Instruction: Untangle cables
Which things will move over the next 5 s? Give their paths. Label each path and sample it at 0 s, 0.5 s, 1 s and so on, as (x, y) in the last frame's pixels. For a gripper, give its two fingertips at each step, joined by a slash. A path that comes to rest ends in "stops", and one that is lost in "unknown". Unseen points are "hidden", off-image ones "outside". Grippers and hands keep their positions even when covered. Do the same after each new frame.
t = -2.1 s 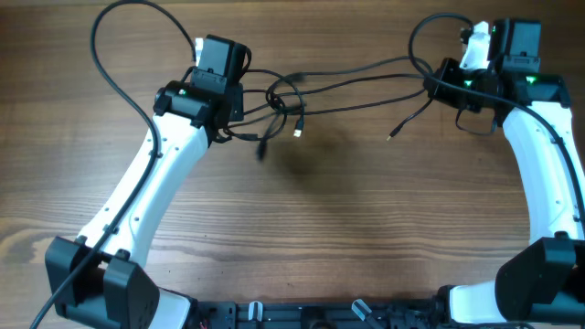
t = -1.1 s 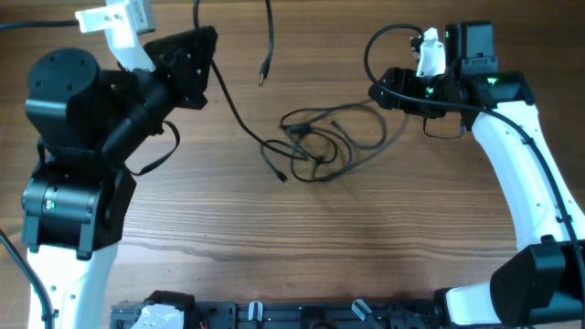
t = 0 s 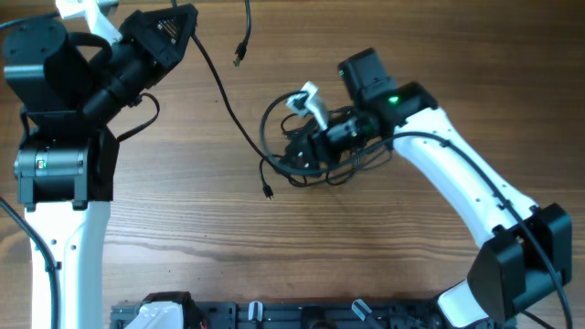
long black cable: (247, 96) (259, 102) (280, 108) (283, 114) (289, 117) (310, 133) (322, 158) (347, 125) (422, 21) (532, 12) (571, 38)
thick black cable: (336, 148) (335, 155) (340, 156) (341, 154) (343, 147) (345, 153) (343, 168) stops
thin black cable with silver USB plug: (331, 146) (334, 152) (342, 157) (344, 155) (351, 150) (351, 153) (353, 160) (354, 155) (358, 148) stops
robot's left gripper: (192, 9)/(192, 9) (195, 42)/(195, 42) (232, 62)/(232, 62) (240, 83)/(240, 83) (227, 85)/(227, 85) (221, 98)/(263, 79) (215, 99)/(258, 80) (215, 100)/(258, 81) (213, 100)/(257, 81) (212, 102)/(257, 86) (212, 107)/(256, 90)
robot's right gripper: (278, 170)/(288, 153) (303, 166)/(304, 165) (339, 151)/(339, 150) (367, 182)/(367, 182) (315, 113)/(316, 113) (342, 145)/(343, 145) (366, 160)/(366, 160) (340, 109)/(341, 109) outside outside outside

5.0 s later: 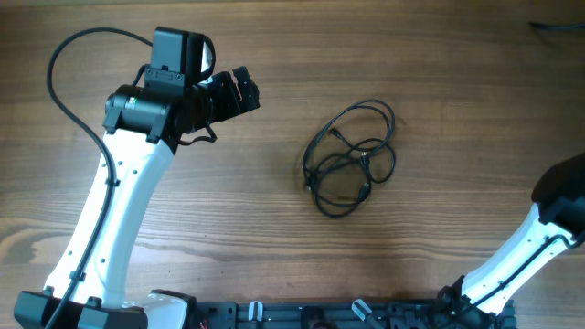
long black cable: (571, 27) (565, 94) (562, 95) stops
thick black cable: (343, 164) (343, 164) (343, 164) (341, 162) (330, 146) (318, 130) (285, 106) (268, 93) (311, 83) (455, 46) (535, 73)
thin black cable with silver USB plug: (358, 148) (358, 148) (358, 148) (358, 147) (353, 139) (349, 131) (345, 130) stops
robot's left gripper: (212, 107)/(257, 90) (212, 108)/(256, 91) (264, 120)/(303, 113) (302, 149)/(322, 150) (301, 156)/(301, 156) (270, 92)/(270, 92) (224, 44)/(224, 44) (233, 68)/(234, 68) (233, 75)/(246, 68) (212, 80)/(240, 65) (206, 80)/(236, 64)
robot's right gripper: outside (545, 15)/(570, 53) (435, 37)/(473, 56) (436, 44)/(472, 62) (431, 47)/(468, 63) (327, 62)/(361, 60) (310, 50)/(344, 48) (291, 35)/(320, 14) (311, 9)/(311, 9) outside outside

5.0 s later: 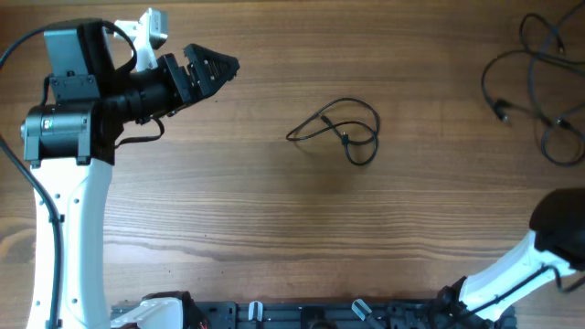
thick black cable: (535, 73) (519, 96) stops
thin black cable with silver USB plug: (343, 130) (343, 130) (343, 130) (343, 130) (350, 129) (339, 122) (288, 106) (279, 126) (279, 126) (279, 127) (295, 122)
robot's left gripper: (206, 80)/(236, 64) (207, 91)/(237, 73) (238, 134)/(278, 125) (270, 132)/(302, 142) (291, 134)/(317, 146) (312, 138)/(313, 138) (280, 123)/(285, 120) (230, 131)/(259, 109) (158, 151)/(186, 120) (149, 154)/(176, 121) (149, 154)/(176, 121)
robot's right gripper: outside (574, 15)/outside (508, 6)/(546, 34) (469, 30)/(516, 49) (467, 35)/(512, 54) (466, 38)/(512, 56) (367, 46)/(413, 50) (340, 57)/(385, 56) (275, 126)/(304, 118) (273, 137)/(285, 135) (283, 136)/(284, 136)

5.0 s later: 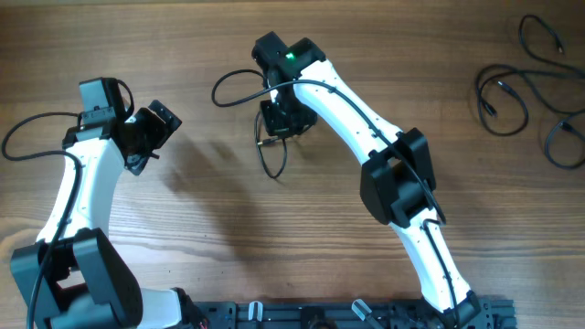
thin black cable with silver USB plug: (279, 128) (500, 65) (564, 147) (538, 182) (541, 187) stops
robot's left gripper: (149, 154)/(176, 121) (149, 154)/(176, 121) (149, 154)/(176, 121) (149, 154)/(176, 121) (149, 154)/(176, 121) (149, 154)/(177, 121) (149, 154)/(176, 122) (149, 154)/(176, 122) (149, 154)/(176, 122) (149, 154)/(176, 122) (142, 142)/(185, 118)
robot's right gripper: (281, 137)/(282, 137) (572, 17)/(573, 17) outside (572, 107)/(581, 155) (349, 97)/(393, 83) (355, 115)/(402, 101) (374, 112)/(424, 83) (395, 174)/(448, 148) (385, 187)/(432, 164) stops

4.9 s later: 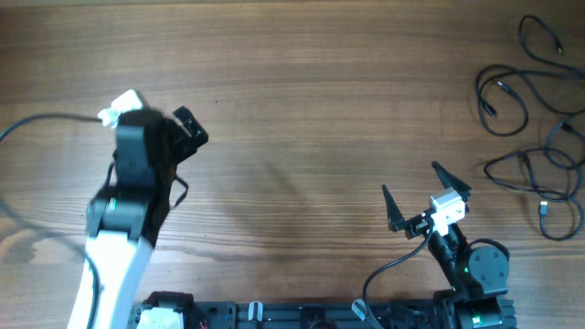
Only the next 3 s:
robot's left gripper: (148, 139)/(190, 114) (141, 167)/(196, 167) (150, 175)/(201, 175) stops

